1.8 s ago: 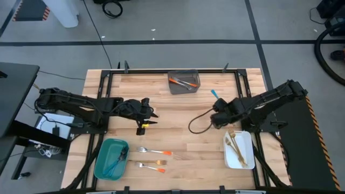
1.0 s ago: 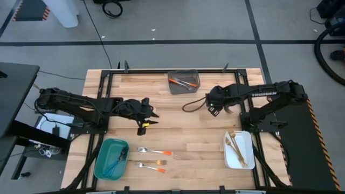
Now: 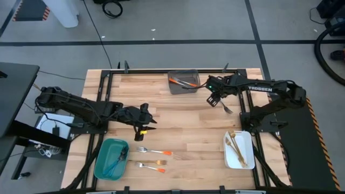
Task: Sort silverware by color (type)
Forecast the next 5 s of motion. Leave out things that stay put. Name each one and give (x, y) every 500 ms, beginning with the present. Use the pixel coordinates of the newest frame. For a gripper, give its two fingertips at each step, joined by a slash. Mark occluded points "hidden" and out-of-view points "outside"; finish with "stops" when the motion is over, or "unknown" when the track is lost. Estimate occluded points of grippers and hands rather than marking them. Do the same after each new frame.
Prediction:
blue-handled fork: (222, 102) (222, 102) (222, 102) (222, 102) (222, 102) (222, 102) (220, 103) (217, 106) (203, 110) (188, 114) (183, 116)
robot's left gripper: (157, 123)/(156, 129) (157, 123)/(156, 128) (157, 123)/(156, 129) (156, 123)/(156, 129) (156, 123)/(156, 129) (157, 123)/(156, 128) (157, 123)/(156, 128) (157, 125)/(156, 130) (159, 123)/(158, 129) (166, 119)/(166, 127) (172, 111)/(173, 118)
robot's right gripper: (214, 96)/(219, 92) (219, 99)/(223, 95) (219, 97)/(224, 94) (220, 98)/(224, 95) (220, 101)/(224, 98) (220, 104)/(223, 101) (220, 105)/(223, 103) (217, 109)/(218, 108) (201, 113)/(201, 112) (189, 117)/(189, 117) (178, 114)/(178, 114)

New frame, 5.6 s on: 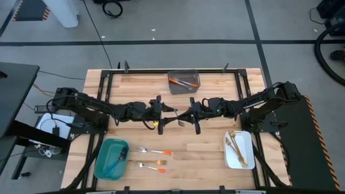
blue-handled fork: (178, 117) (178, 116) (178, 116) (177, 116) (171, 122) (157, 133) (143, 141) (131, 142) (120, 145) (115, 146) (112, 147)
robot's left gripper: (177, 110)/(178, 117) (179, 111)/(180, 116) (179, 114)/(179, 114) (179, 114)/(179, 115) (175, 120)/(175, 121) (160, 132)/(160, 133) (147, 140)/(147, 140) (133, 142)/(133, 142) (124, 147)/(125, 147) (115, 144)/(116, 144) (114, 146)/(115, 147)
robot's right gripper: (177, 119)/(177, 118) (177, 117)/(177, 116) (177, 118)/(177, 117) (177, 120)/(177, 116) (178, 124)/(179, 116) (183, 135)/(183, 127) (181, 135)/(183, 128) (176, 135)/(178, 128) (175, 130)/(176, 122) stops

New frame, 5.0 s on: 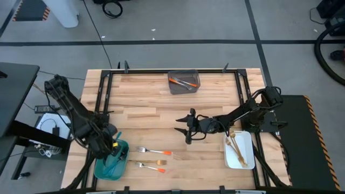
blue-handled fork: (112, 147) (110, 155) (109, 159) (110, 161) stops
robot's left gripper: (114, 146)/(115, 147) (110, 154)/(111, 155) (109, 155)/(111, 156) (110, 155)/(112, 157) (121, 155)/(122, 158) (132, 150)/(133, 153) (142, 144)/(143, 147) (152, 147)/(152, 150) (155, 150)/(156, 153) (156, 150)/(156, 154) (152, 148)/(153, 151)
robot's right gripper: (174, 128)/(176, 121) (174, 128)/(176, 120) (174, 128)/(176, 120) (174, 128)/(176, 120) (174, 128)/(176, 120) (174, 131)/(176, 123) (176, 135)/(177, 127) (178, 140)/(179, 133) (180, 144)/(180, 136) stops

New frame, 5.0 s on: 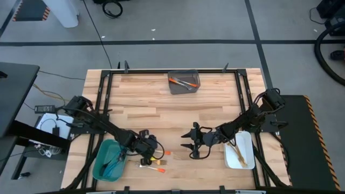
orange-handled fork: (154, 151) (152, 150) (151, 147) (151, 141) (156, 128) (161, 118) (165, 111) (168, 106) (174, 103) (179, 94) (183, 87)
robot's left gripper: (152, 148)/(153, 151) (150, 145)/(150, 149) (150, 146)/(150, 147) (149, 144)/(149, 144) (155, 129)/(155, 130) (159, 117)/(159, 118) (163, 110)/(163, 111) (166, 104)/(165, 104) (172, 102)/(172, 102) (177, 92)/(177, 92) (180, 85)/(180, 85)
robot's right gripper: (181, 145)/(181, 137) (181, 145)/(181, 137) (181, 145)/(181, 137) (181, 145)/(181, 137) (181, 145)/(181, 138) (181, 145)/(181, 138) (181, 145)/(181, 137) (181, 142)/(181, 134) (180, 138)/(181, 130) (179, 132)/(181, 125) (179, 130)/(181, 122)

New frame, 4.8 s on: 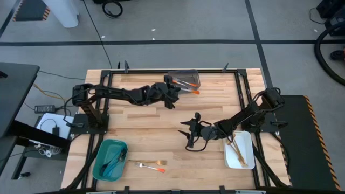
orange-handled fork: (182, 89) (183, 85) (184, 81) (184, 81) (184, 82) (183, 83) (186, 84) (189, 86) (190, 87) stops
robot's left gripper: (180, 88)/(180, 88) (181, 81)/(182, 82) (185, 81)/(185, 82) (182, 82)/(182, 82) (181, 83)/(181, 83) (180, 85)/(180, 85) (184, 89)/(184, 89) (186, 88)/(186, 89) (187, 87)/(187, 89) (185, 86)/(186, 92) (178, 87)/(179, 92)
robot's right gripper: (178, 131)/(181, 123) (178, 128)/(181, 121) (179, 129)/(181, 122) (186, 112)/(190, 105) (190, 95)/(193, 88) (192, 90)/(192, 84) (191, 90)/(190, 84) (189, 89)/(189, 85) (189, 88)/(189, 87) stops

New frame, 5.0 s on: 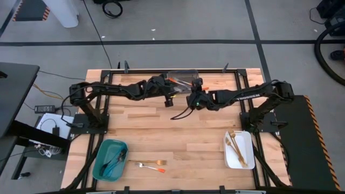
orange-handled fork: (192, 88) (191, 86) (189, 84) (186, 82) stops
robot's left gripper: (178, 87)/(179, 92) (170, 86)/(171, 91) (162, 87)/(164, 92) (159, 89)/(161, 94) (159, 90)/(161, 95) (160, 90)/(161, 95) (160, 91)/(161, 96) (158, 101)/(159, 106) (154, 109)/(154, 113) (151, 111)/(151, 116) (149, 116)/(150, 120)
robot's right gripper: (192, 88)/(192, 88) (192, 85)/(192, 85) (188, 85)/(187, 85) (186, 83)/(186, 83) (185, 79)/(185, 79) (184, 79)/(185, 77) (183, 81)/(184, 79) (178, 88)/(179, 85) (172, 100)/(173, 97) (169, 114)/(169, 111) (169, 127)/(169, 123)

